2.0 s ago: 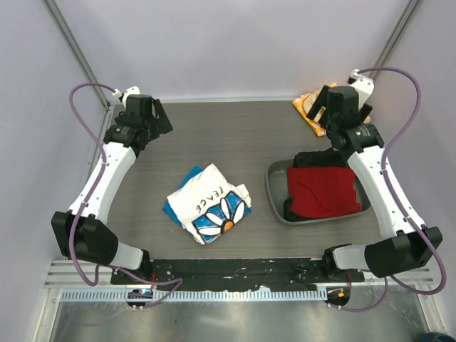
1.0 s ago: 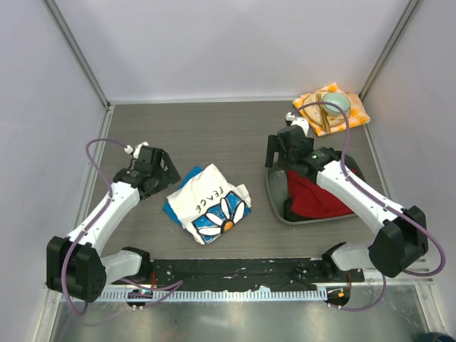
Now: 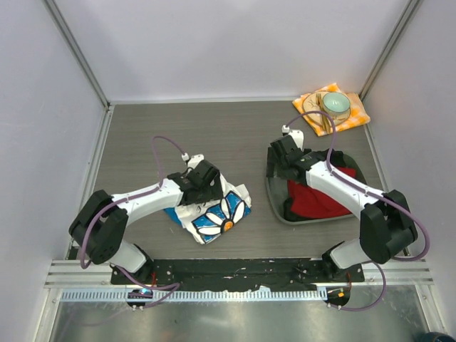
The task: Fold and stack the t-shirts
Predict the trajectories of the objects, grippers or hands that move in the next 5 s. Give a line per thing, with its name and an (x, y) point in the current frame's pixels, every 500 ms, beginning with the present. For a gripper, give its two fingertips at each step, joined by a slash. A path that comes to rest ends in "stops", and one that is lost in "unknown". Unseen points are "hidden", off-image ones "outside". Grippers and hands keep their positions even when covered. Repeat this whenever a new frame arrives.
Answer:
white daisy-print t-shirt: (209, 204) (222, 207) (236, 211) (242, 214) (245, 216) (250, 219) (261, 225) (266, 229) (268, 231) stops
folded blue t-shirt: (197, 199) (209, 202) (224, 205) (230, 207) (234, 209) (239, 211) (250, 216) (255, 218) (256, 220) stops
gray plastic bin: (318, 190) (315, 189) (311, 188) (312, 180) (313, 169) (294, 153) (265, 130) (236, 122) (212, 130) (187, 138) (187, 138)
red t-shirt: (323, 192) (320, 192) (316, 191) (320, 179) (325, 162) (304, 147) (272, 123) (241, 115) (213, 123) (186, 131) (185, 131)
black t-shirt: (321, 182) (317, 181) (313, 181) (315, 173) (318, 161) (297, 147) (264, 125) (235, 117) (207, 127) (179, 136) (179, 136)
robot's left gripper: (195, 200)/(219, 195) (204, 203)/(228, 203) (224, 206)/(248, 209) (228, 208)/(252, 212) (230, 210)/(255, 214) (234, 212)/(258, 216) (248, 218)/(271, 223) (251, 219)/(274, 225) (255, 225)/(279, 232) stops
robot's right gripper: (273, 172)/(298, 173) (266, 174)/(291, 174) (259, 171)/(283, 171) (261, 177)/(275, 177) (265, 168)/(268, 168) (250, 154)/(254, 154) (221, 142)/(225, 141) (190, 149)/(195, 147) (162, 182)/(172, 173) (165, 163)/(181, 150) (222, 112)/(245, 106)

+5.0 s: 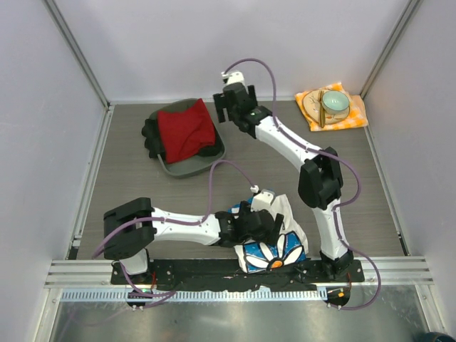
white daisy-print t-shirt: (269, 234) (268, 234) (268, 234) (268, 234) (268, 234) (270, 228) (287, 196) (310, 184) (333, 171) (351, 162) (351, 162)
folded blue t-shirt: (257, 222) (257, 222) (257, 222) (257, 222) (257, 222) (260, 217) (276, 190) hidden hidden hidden hidden
robot's left gripper: (255, 224)/(278, 234) (272, 195)/(297, 206) (224, 147)/(250, 147) (197, 157)/(221, 151) (196, 168)/(219, 161) (195, 171)/(217, 163) (196, 176)/(217, 168) (198, 178)/(219, 170) (198, 177)/(218, 169) (196, 176)/(217, 168) (198, 162)/(218, 152)
robot's right gripper: (224, 112)/(247, 106) (291, 105)/(319, 111) (302, 148)/(329, 156) (257, 205)/(281, 205) (249, 229)/(273, 227) (249, 232)/(274, 229) (276, 187)/(299, 194) (317, 163)/(336, 175) (342, 154)/(358, 168) (346, 151)/(361, 166) (327, 124)/(347, 140)

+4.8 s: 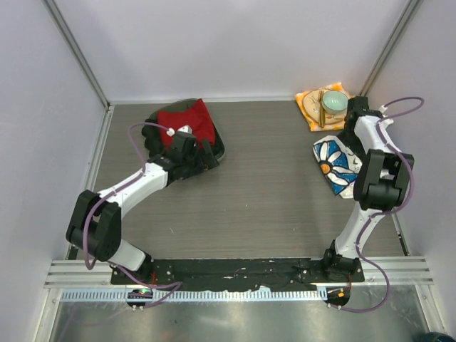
gray plastic bin: (187, 138) (187, 138) (183, 139) (166, 143) (149, 145) (143, 134) (129, 127) (125, 128) stops
red t-shirt: (185, 131) (185, 131) (181, 132) (164, 137) (146, 140) (140, 128) (127, 121) stops
black t-shirt: (179, 136) (179, 136) (175, 137) (159, 141) (143, 143) (139, 133) (124, 126) stops
robot's left gripper: (196, 171)/(217, 162) (206, 159)/(225, 149) (221, 157)/(237, 146) (213, 154)/(218, 152) (188, 157)/(188, 157) (179, 155)/(179, 155) (158, 143)/(159, 143) (141, 137)/(158, 133) (114, 128)/(130, 121) (118, 129)/(133, 123) (119, 127)/(127, 123)
robot's right gripper: (347, 146)/(364, 162) (304, 126)/(327, 139) (301, 138)/(325, 149) (296, 141)/(320, 152) (284, 142)/(307, 153) (272, 148)/(296, 157) (268, 155)/(292, 163) (259, 162)/(284, 168) (259, 168)/(283, 173) (254, 170)/(277, 175) (252, 170)/(276, 175)

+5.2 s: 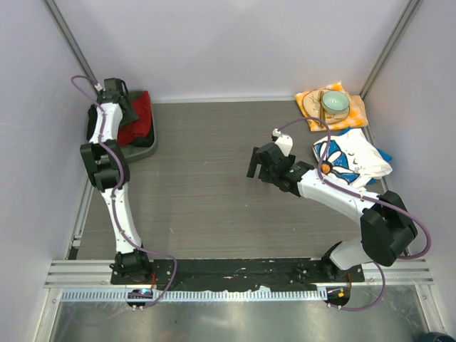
red t-shirt: (128, 120) (128, 120) (128, 120) (128, 120) (128, 118) (128, 118) (128, 118) (128, 118) (127, 118) (130, 119) (186, 129)
robot's left gripper: (122, 127)/(134, 122) (130, 119)/(143, 112) (135, 122)/(137, 121) (139, 119)/(139, 119) (165, 70)/(166, 70) (144, 98)/(161, 92) (130, 115)/(145, 107) (127, 125)/(141, 116) (135, 125)/(135, 124) (134, 120)/(134, 120) (152, 71)/(152, 71)
robot's right gripper: (252, 170)/(275, 175) (250, 171)/(274, 175) (250, 172)/(274, 176) (250, 173)/(273, 177) (250, 173)/(275, 177) (254, 179)/(279, 183) (251, 185)/(276, 187) (248, 185)/(272, 187) (247, 186)/(271, 188) (246, 187)/(270, 189) (256, 183)/(282, 187)

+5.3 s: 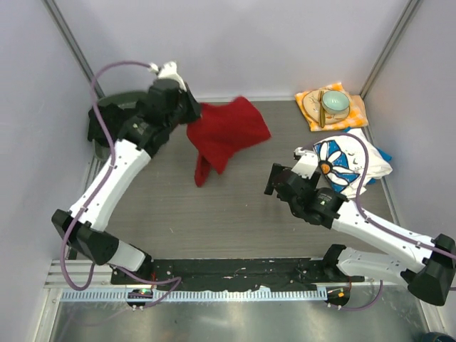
red t-shirt: (224, 135) (241, 185) (239, 185) (239, 185) (237, 183) (226, 167) (242, 181) (244, 176) (242, 150) (278, 213) (283, 243)
robot's left gripper: (200, 106)/(201, 106) (198, 179)/(221, 174) (189, 175)/(212, 168) (187, 177)/(210, 171) (186, 179)/(210, 173) (182, 183)/(205, 177) (178, 185)/(201, 179) (180, 186)/(203, 181) (180, 185)/(203, 179) (178, 188)/(201, 183) (181, 190)/(203, 185)
robot's right gripper: (271, 182)/(297, 187) (273, 184)/(300, 189) (272, 205)/(294, 206) (275, 205)/(285, 205) (281, 206)/(281, 206) (236, 140)/(237, 140) (280, 155)/(280, 155) (278, 152)/(279, 152) (241, 78)/(241, 78) (332, 101)/(351, 104) (242, 160)/(269, 153)

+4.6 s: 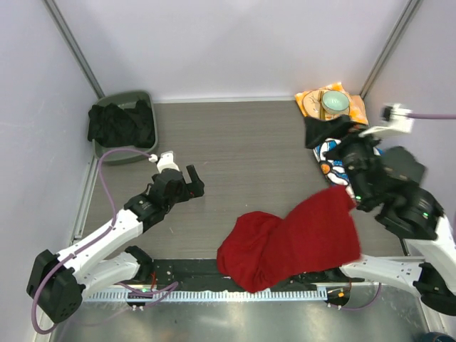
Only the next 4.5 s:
red t-shirt: (292, 242) (283, 243) (272, 242) (245, 239) (218, 236) (198, 219) (224, 216) (250, 214) (262, 212) (262, 212)
robot's left gripper: (179, 188)/(202, 183) (179, 190)/(202, 184) (169, 188)/(191, 180) (170, 190)/(192, 182) (169, 191)/(191, 183) (168, 190)/(190, 182) (169, 190)/(190, 182) (172, 195)/(193, 188) stops
robot's right gripper: (305, 116)/(334, 122) (231, 195)/(254, 187) (237, 264)/(254, 250) (229, 273)/(240, 260) (222, 250)/(222, 249) (253, 141)/(253, 141) (295, 182)/(325, 182) (268, 161)/(294, 160) (251, 153)/(272, 153) (246, 161)/(263, 162)

